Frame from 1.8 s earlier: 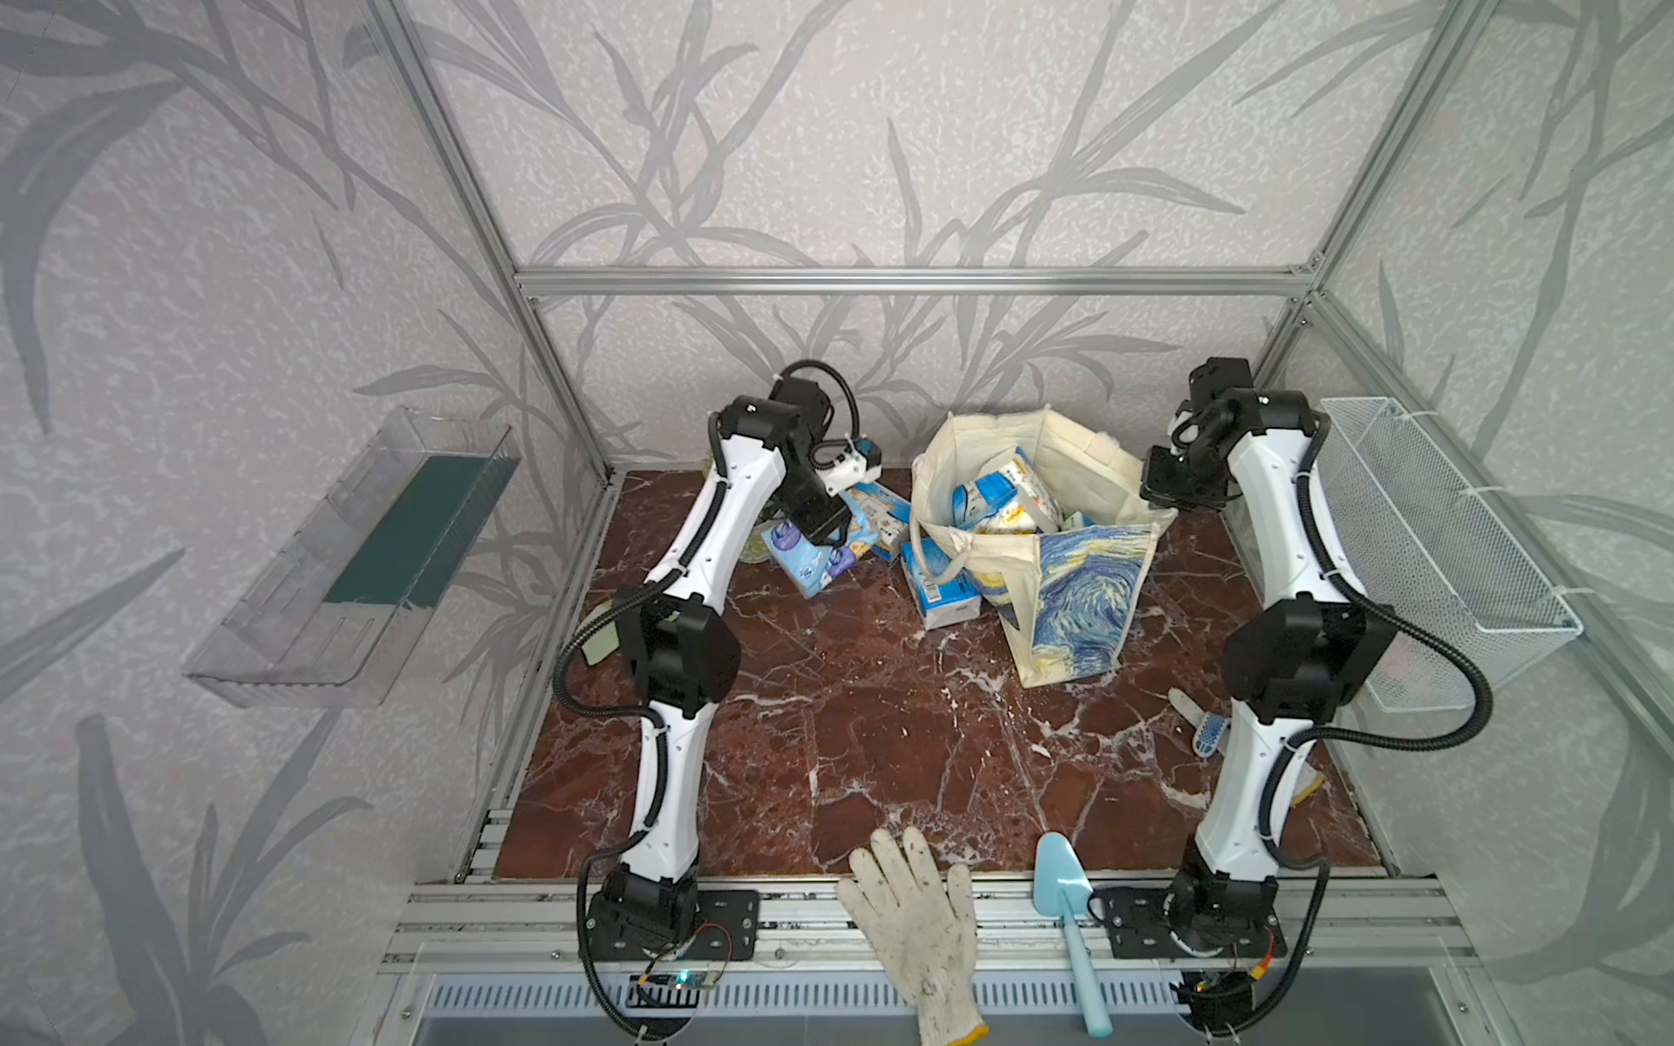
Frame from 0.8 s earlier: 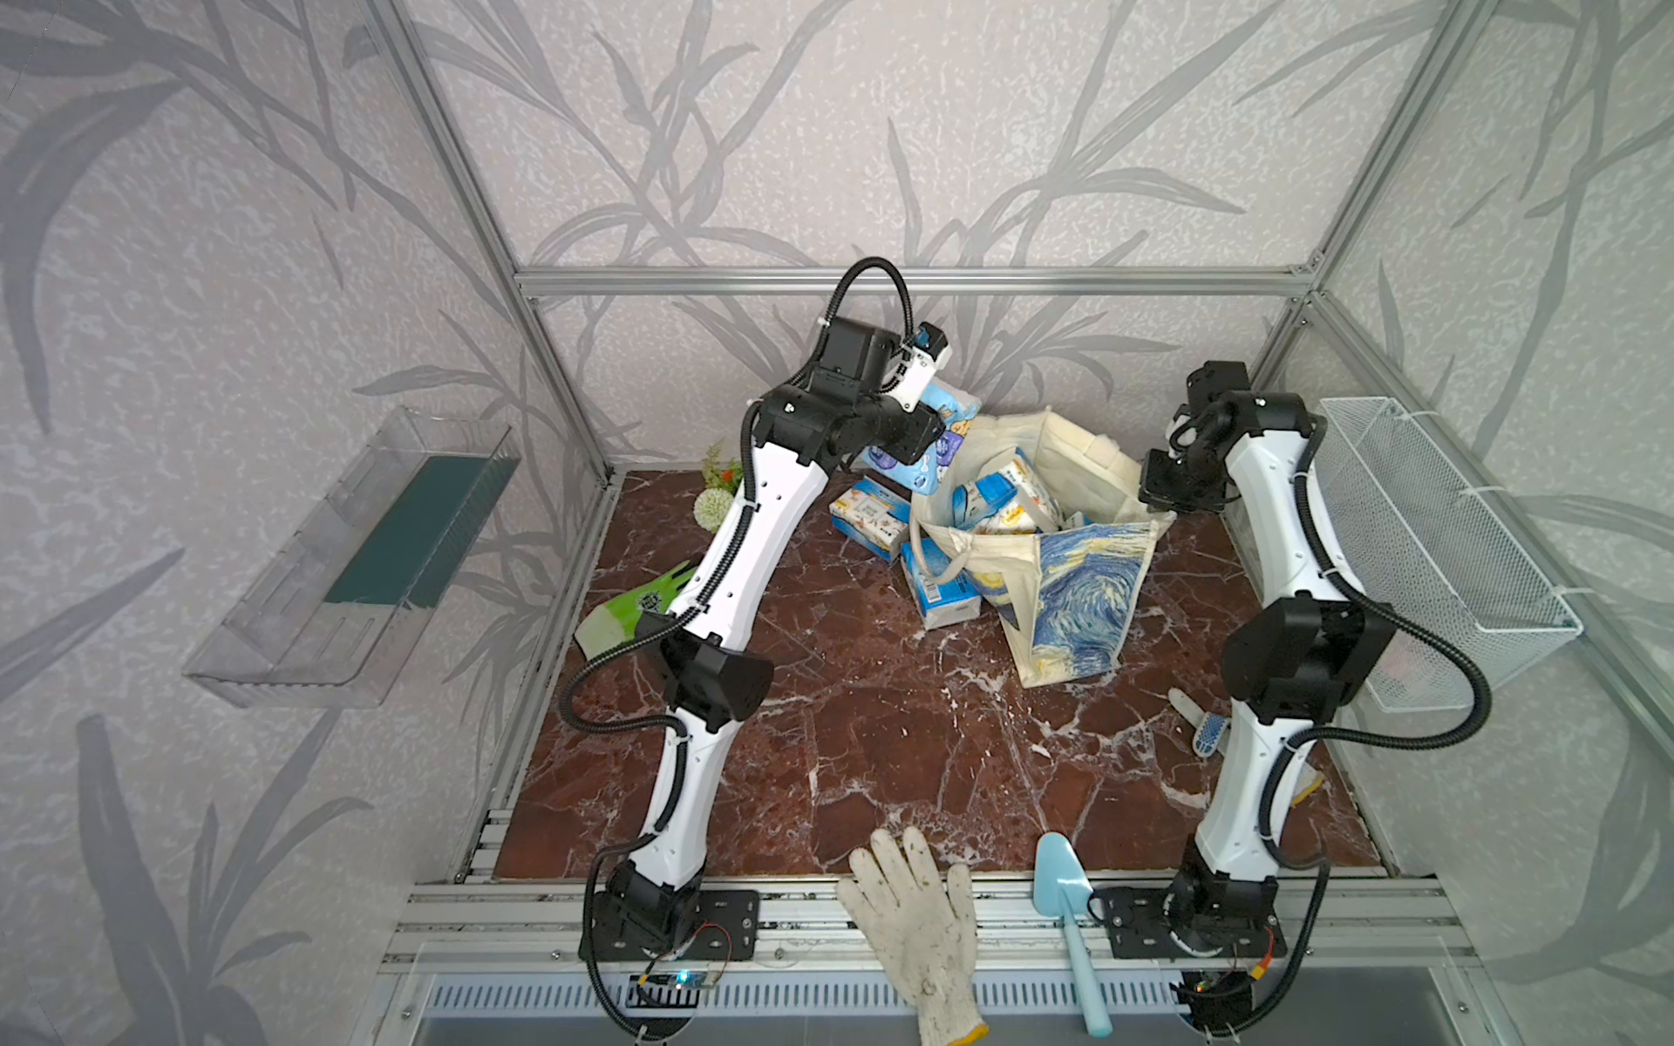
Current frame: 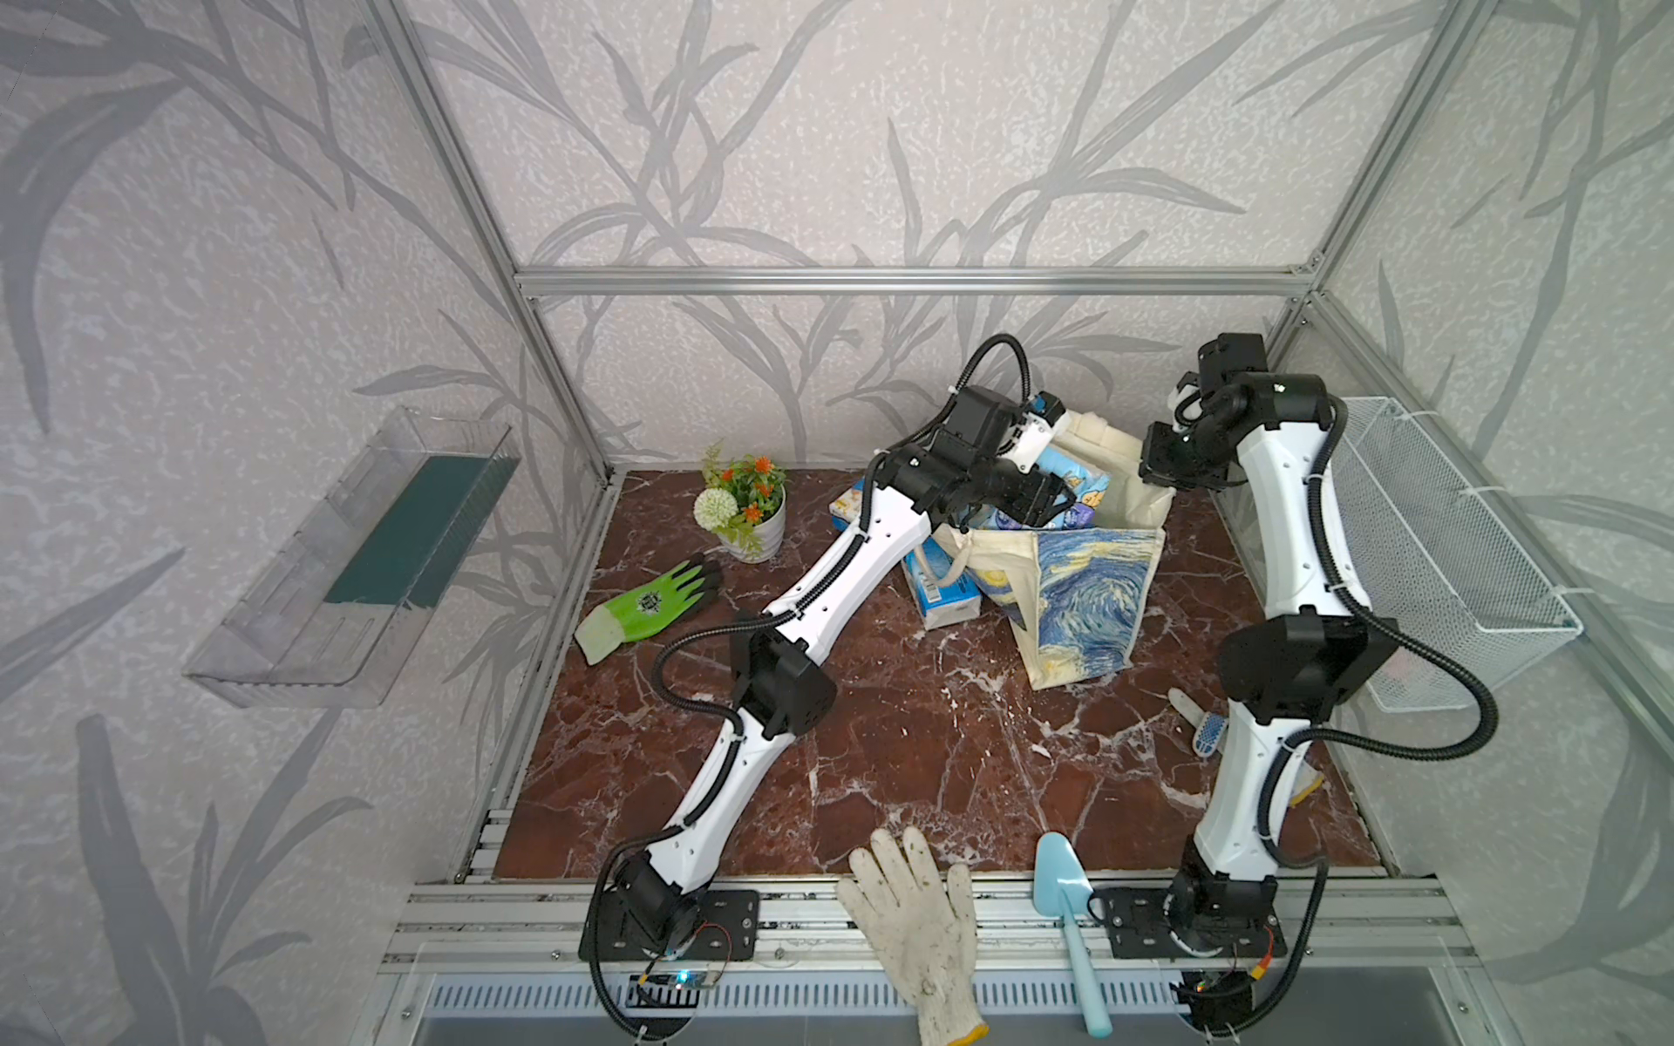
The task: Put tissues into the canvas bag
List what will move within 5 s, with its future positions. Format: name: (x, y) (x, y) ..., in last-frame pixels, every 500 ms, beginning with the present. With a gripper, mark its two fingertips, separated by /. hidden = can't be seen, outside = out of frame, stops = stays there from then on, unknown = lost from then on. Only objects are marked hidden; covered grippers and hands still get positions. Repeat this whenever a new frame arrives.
purple and light blue tissue pack: (1054, 494) (1056, 509) (1058, 516) (1059, 518) (1060, 521) (1064, 529) (1069, 539) (1062, 542) stops
robot's left gripper: (1038, 477)/(1071, 497) (1029, 471)/(1079, 502) (942, 418)/(1005, 443) (885, 515)/(929, 512) (929, 514)/(932, 513) (981, 479)/(982, 479) (997, 489)/(999, 489) (975, 493)/(1000, 496) (917, 460)/(966, 476) (843, 550)/(891, 573) (860, 461)/(912, 478)
robot's right gripper: (1147, 479)/(1149, 480) (1147, 482)/(1149, 482) (1152, 486)/(1154, 487) (1152, 485)/(1154, 486) (1152, 485)/(1154, 486) (1163, 492)/(1165, 492) stops

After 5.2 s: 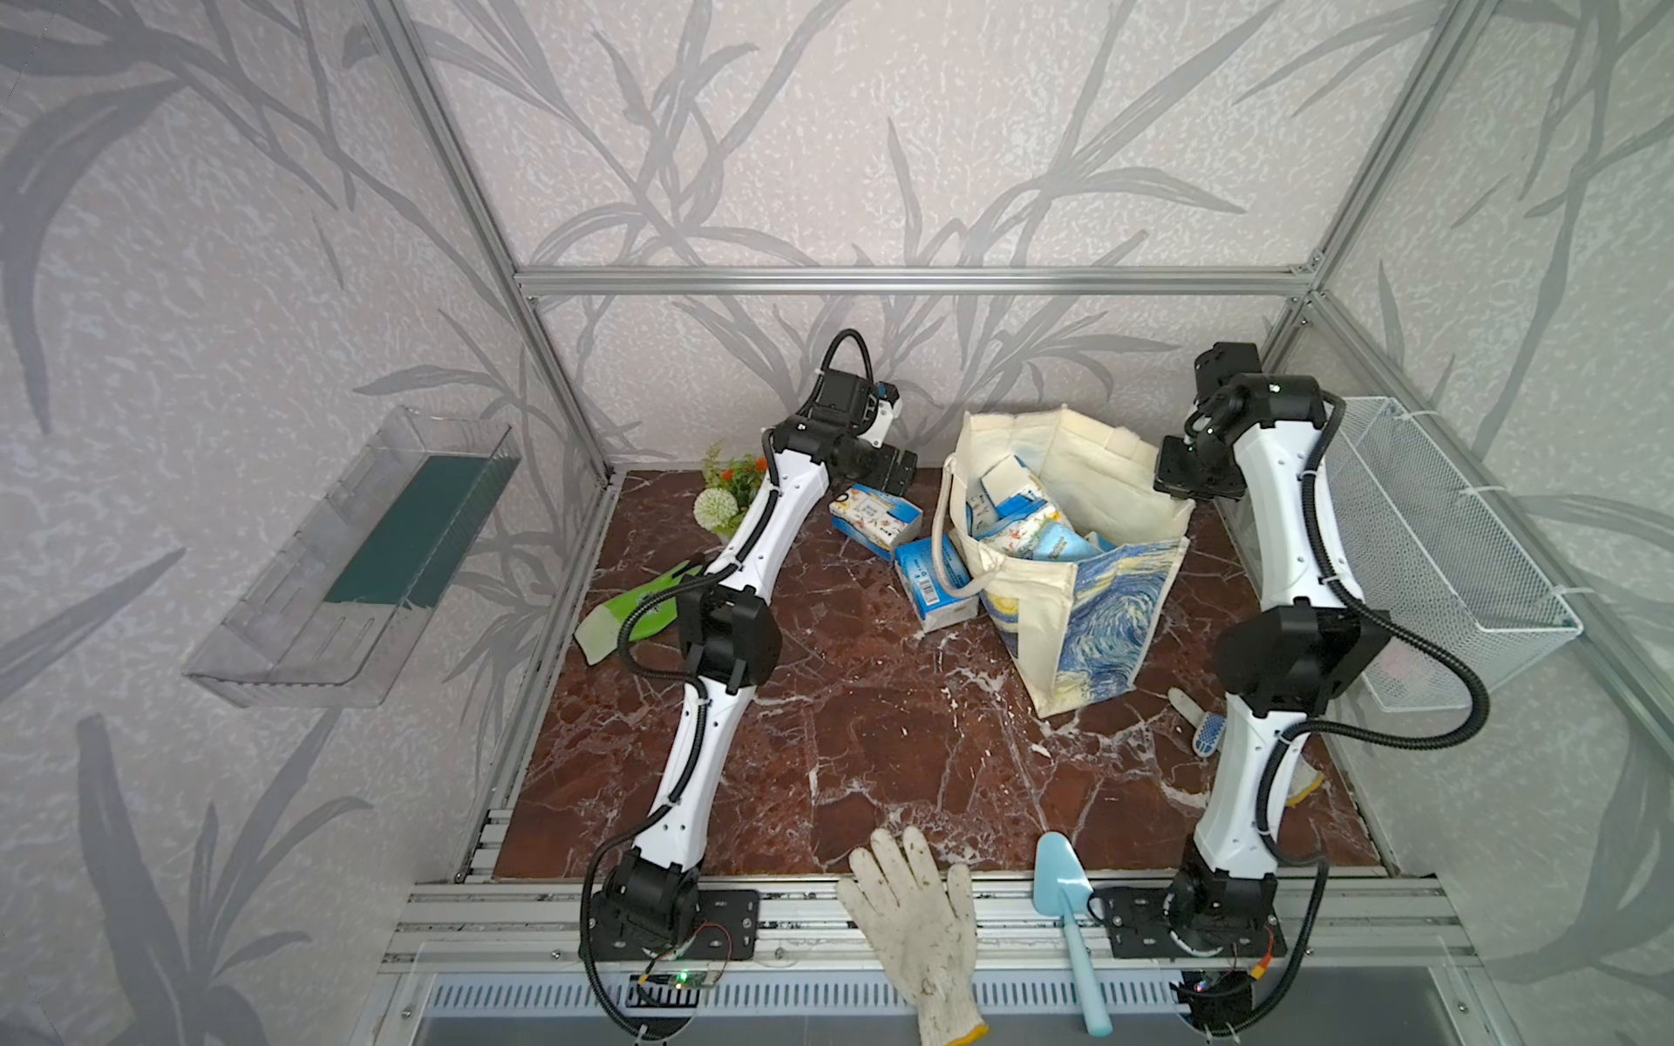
white and blue tissue pack: (876, 518) (879, 523) (882, 526) (879, 526) (863, 547) (840, 594) (834, 604) stops
robot's left gripper: (865, 460)/(916, 477) (878, 465)/(924, 488) (876, 486)/(919, 513) (877, 495)/(915, 522) (873, 518)/(904, 542) (848, 568)/(881, 590) (833, 560)/(870, 597) (852, 543)/(860, 594) (846, 553)/(838, 603) (845, 570)/(835, 617) (840, 593)/(830, 636)

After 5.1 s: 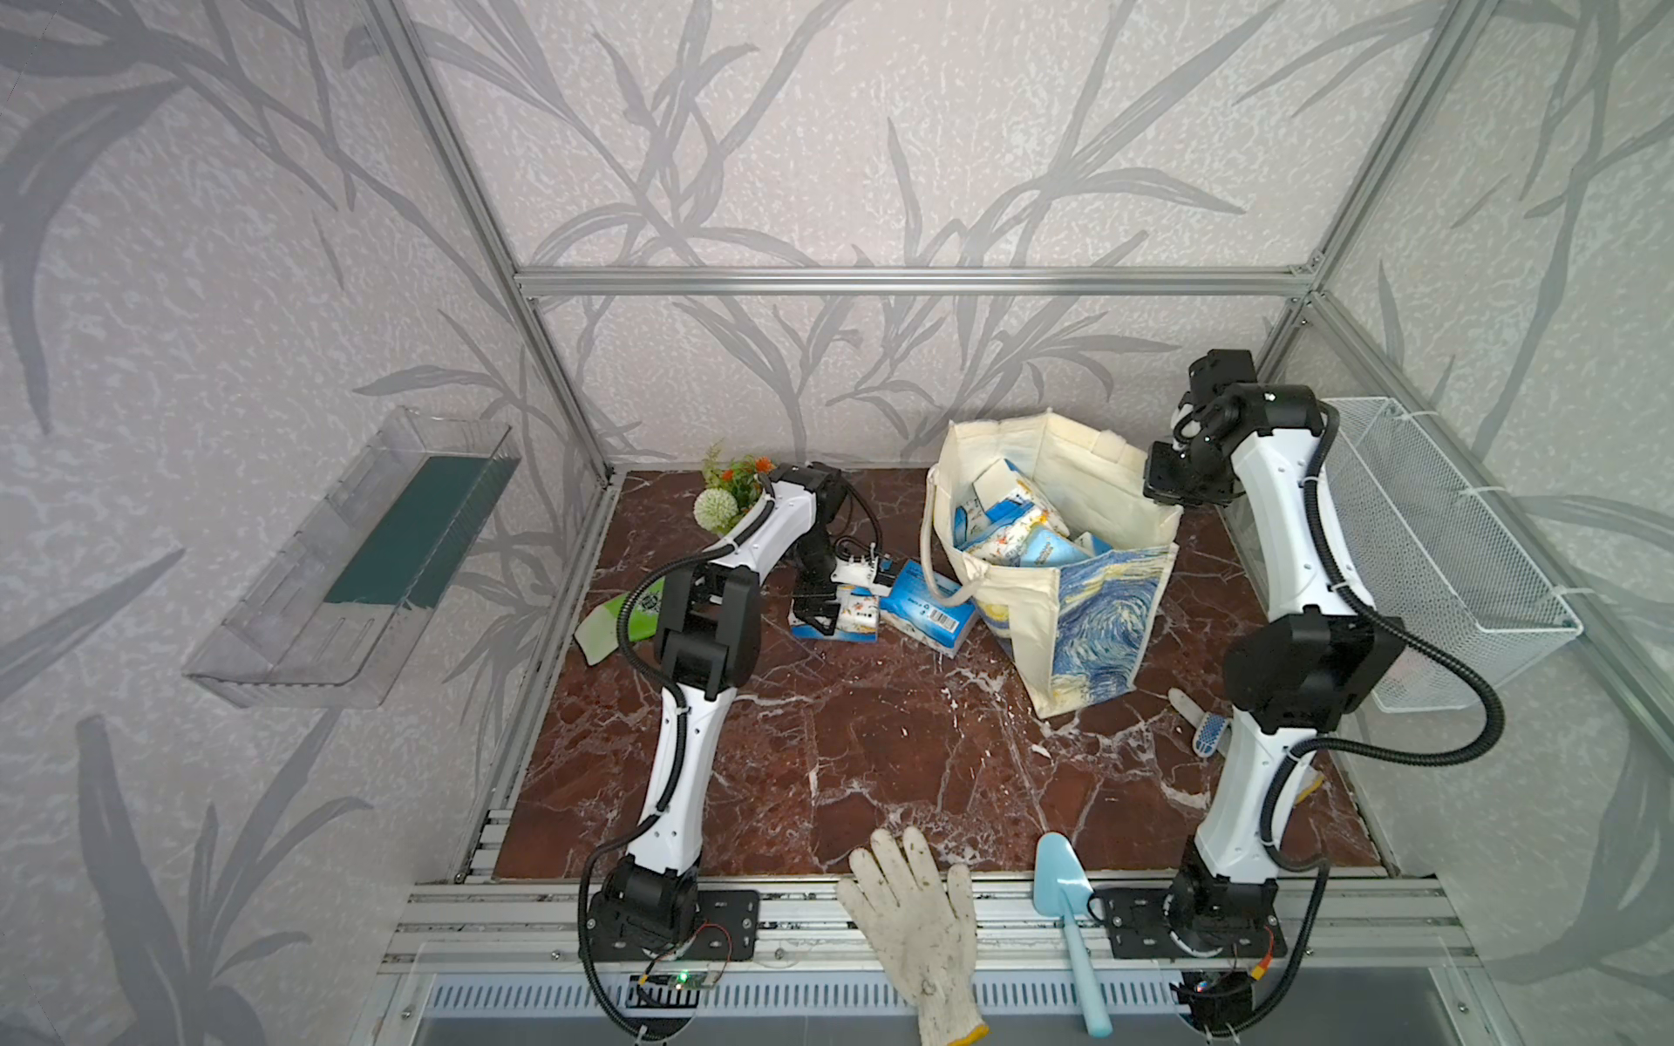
white and blue tissue pack: (837, 612) (841, 582) (858, 503) (910, 413) (1034, 431) (1060, 469) (1072, 479) (1070, 473) (1070, 489) stops
robot's left gripper: (839, 596)/(830, 634) (832, 589)/(832, 620) (842, 490)/(858, 525) (881, 395)/(914, 428) (1012, 421)/(1046, 455) (1040, 464)/(1081, 500) (1042, 463)/(1084, 501) (1041, 458)/(1074, 494) (1044, 446)/(1061, 509) (1037, 427)/(1056, 497) (983, 404)/(1020, 471)

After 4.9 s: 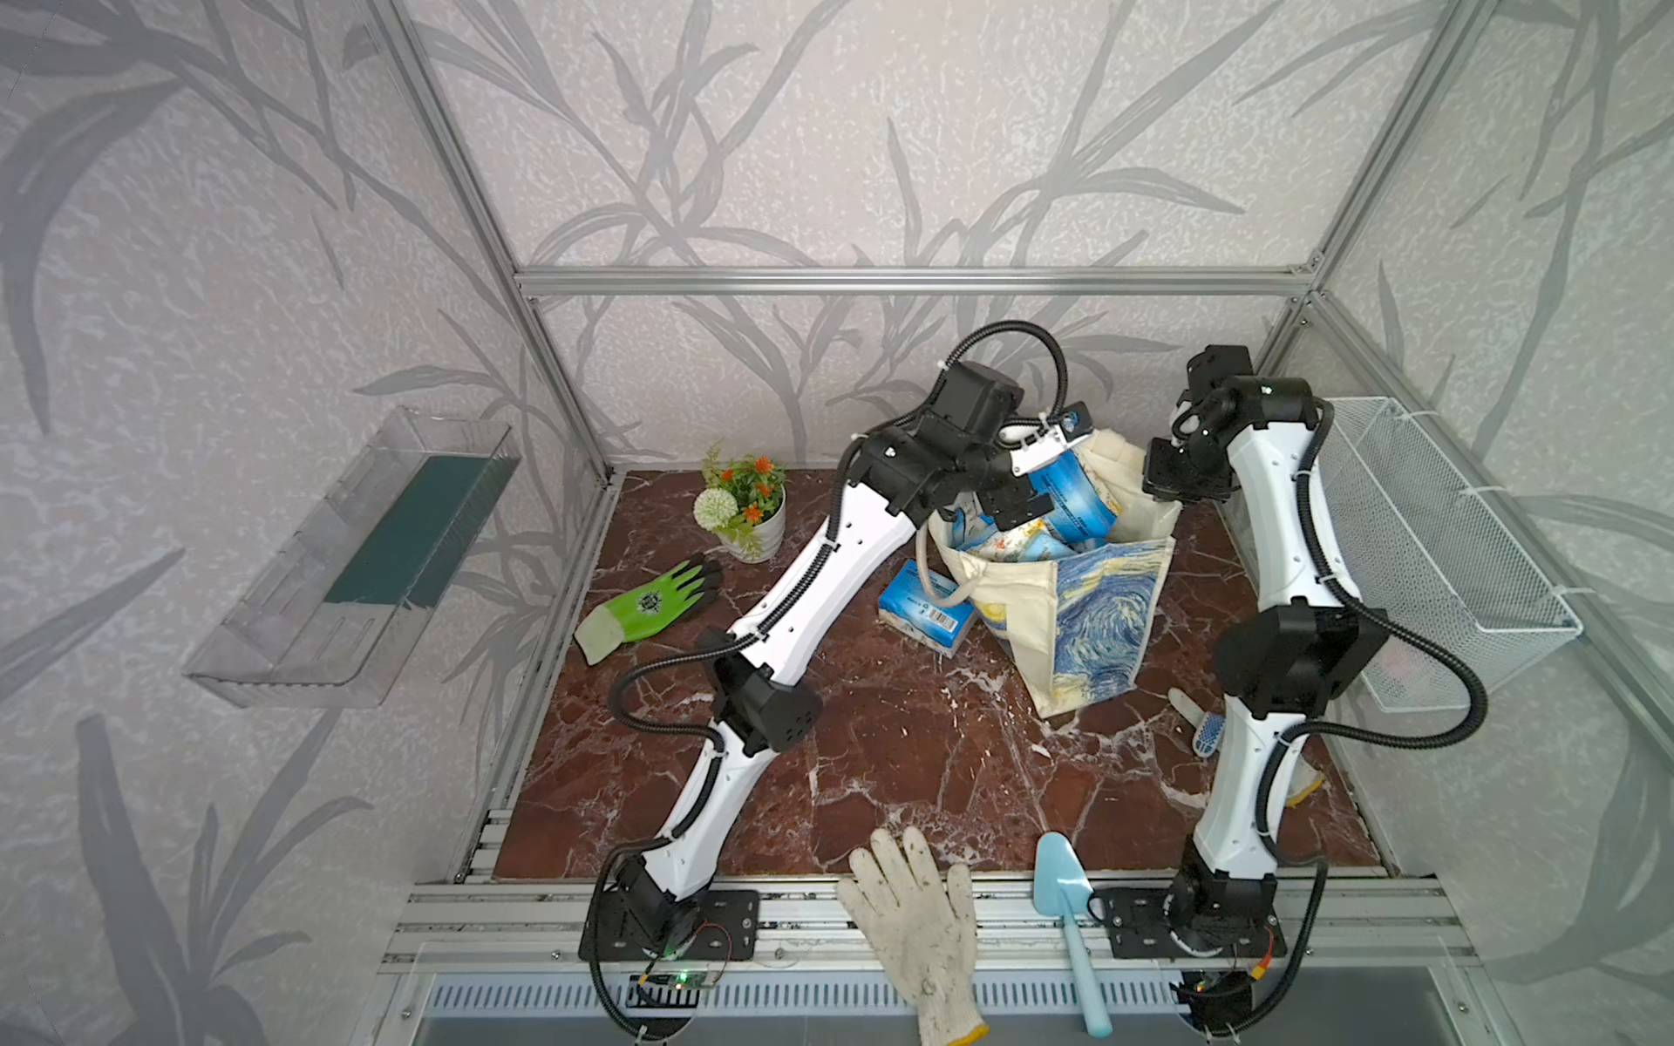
bright blue tissue pack: (929, 607) (929, 607) (929, 607) (929, 607) (929, 609) (927, 611) (930, 631) (935, 638) stops
robot's left gripper: (1016, 424)/(1046, 493) (861, 479)/(898, 534) (871, 559)/(884, 616) (894, 563)/(899, 616) (914, 545)/(923, 594) (919, 561)/(927, 604) (901, 612)/(905, 655) (900, 612)/(909, 661) (917, 608)/(926, 661) (916, 625)/(924, 677) (916, 630)/(923, 662)

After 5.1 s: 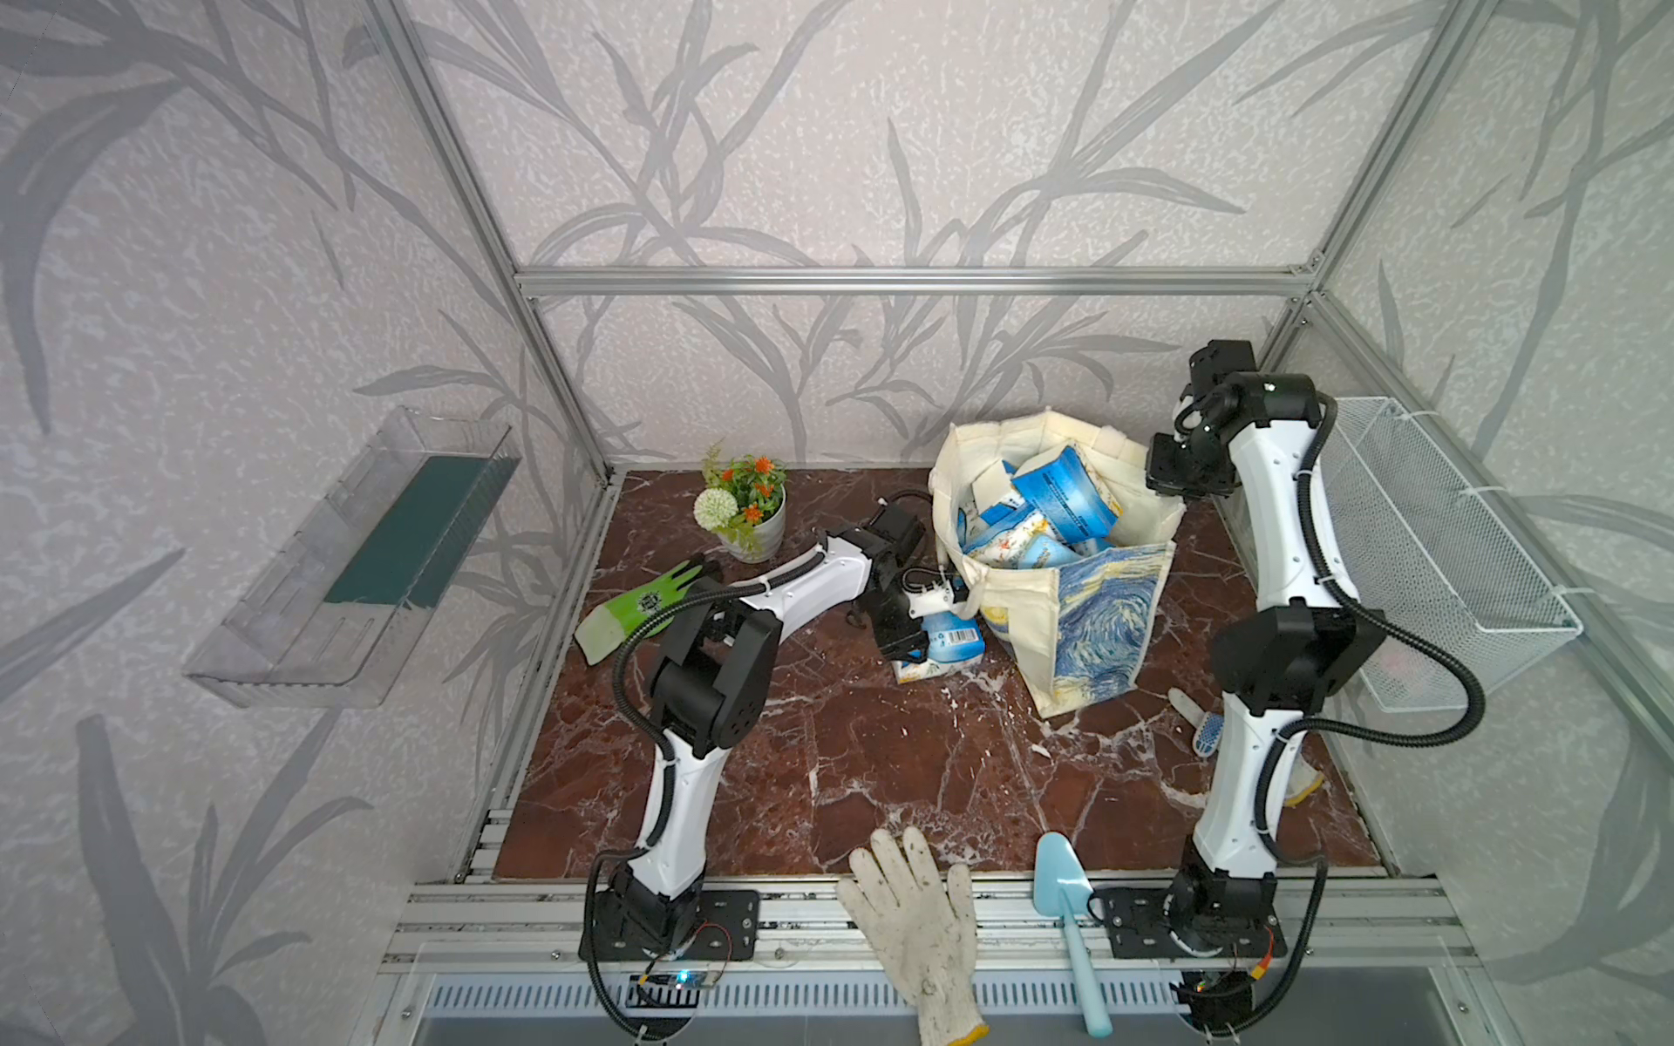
bright blue tissue pack: (936, 643) (925, 634) (904, 639) (884, 645) (878, 636) (876, 629) (869, 638) (854, 655) (837, 667) (874, 584) (969, 488)
robot's left gripper: (915, 630)/(923, 661) (900, 621)/(914, 653) (873, 630)/(890, 661) (859, 634)/(876, 665) (850, 615)/(870, 646) (845, 614)/(866, 647) (840, 628)/(857, 661) (820, 626)/(839, 661) (801, 661)/(815, 699) (832, 590)/(851, 628) (937, 440)/(962, 466)

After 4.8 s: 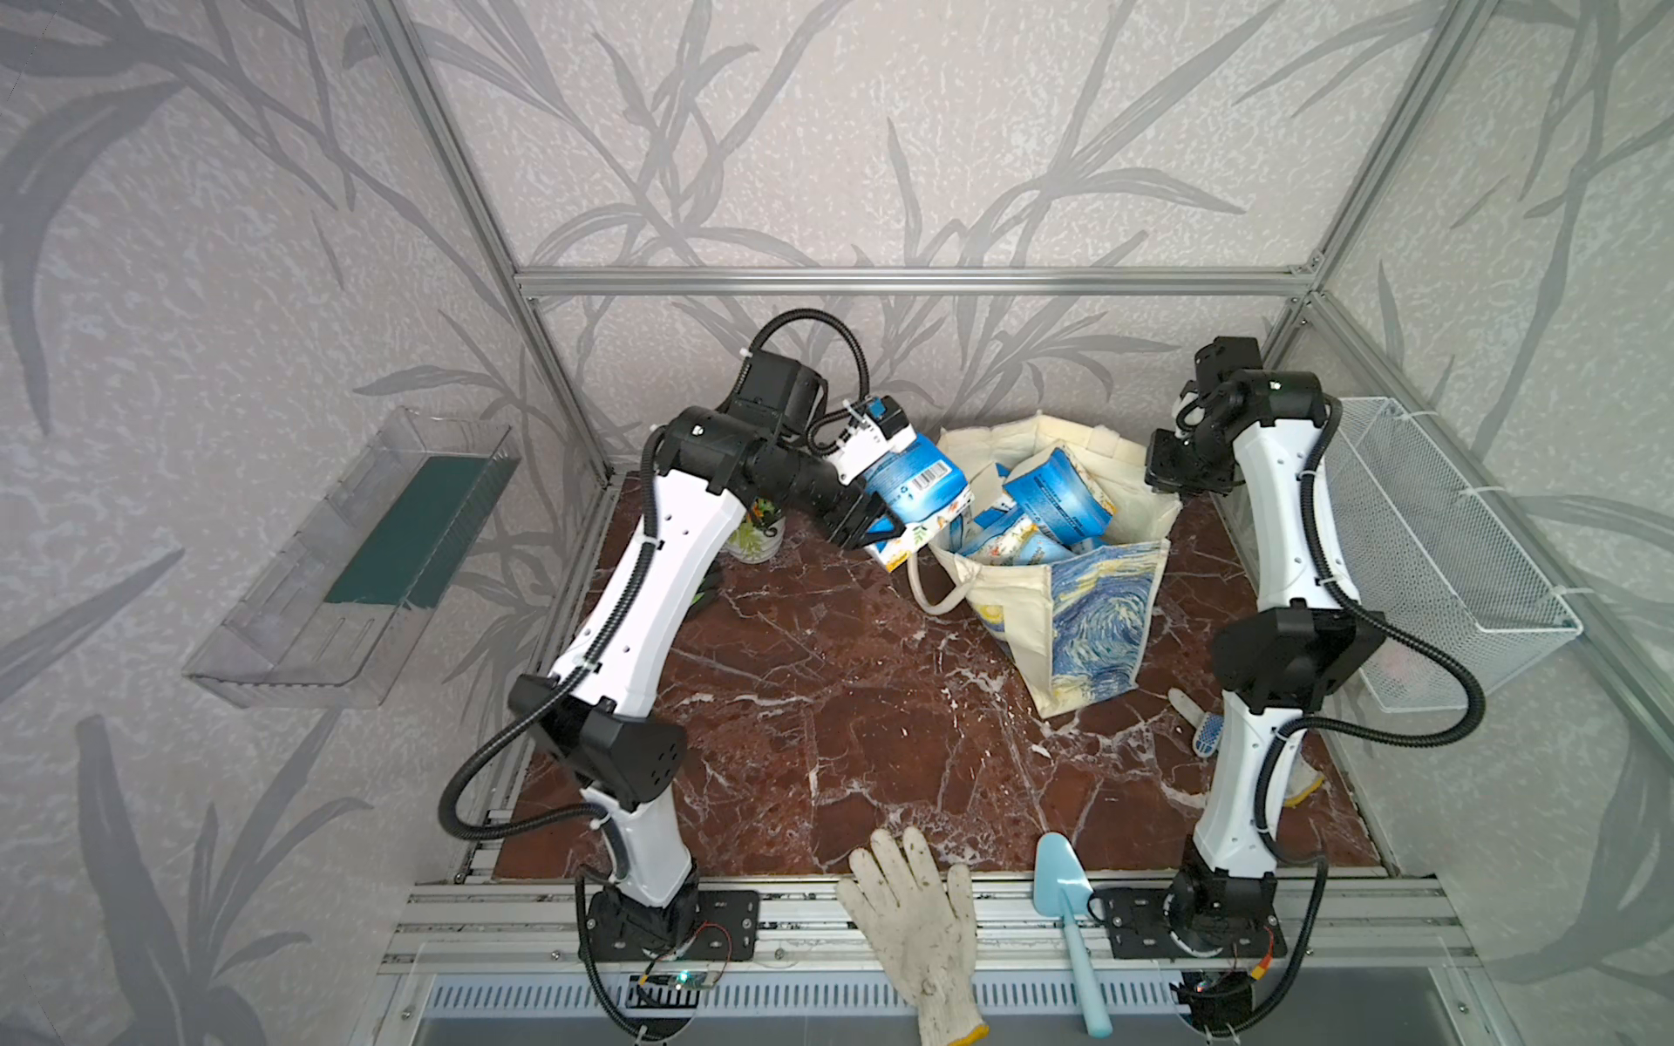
bright blue tissue pack: (910, 499) (1036, 476) (1062, 501) (1083, 521) stops
robot's left gripper: (879, 500)/(903, 529) (1007, 478)/(1030, 505) (1031, 502)/(1062, 536) (1039, 503)/(1077, 548) (1039, 490)/(1079, 537) (964, 422)/(1021, 468) (866, 486)/(925, 504) (864, 495)/(924, 508) (842, 477)/(905, 491) (878, 519)/(927, 521) (917, 523)/(926, 522)
robot's right gripper: (1155, 488)/(1160, 489) (1155, 488)/(1160, 489) (1155, 488)/(1162, 490) (1156, 487)/(1162, 488) (1157, 485)/(1163, 487) (1158, 484)/(1164, 486) (1152, 483)/(1167, 487) (1139, 468)/(1182, 480) (1135, 437)/(1185, 451) (1135, 465)/(1180, 476) (1140, 479)/(1173, 486)

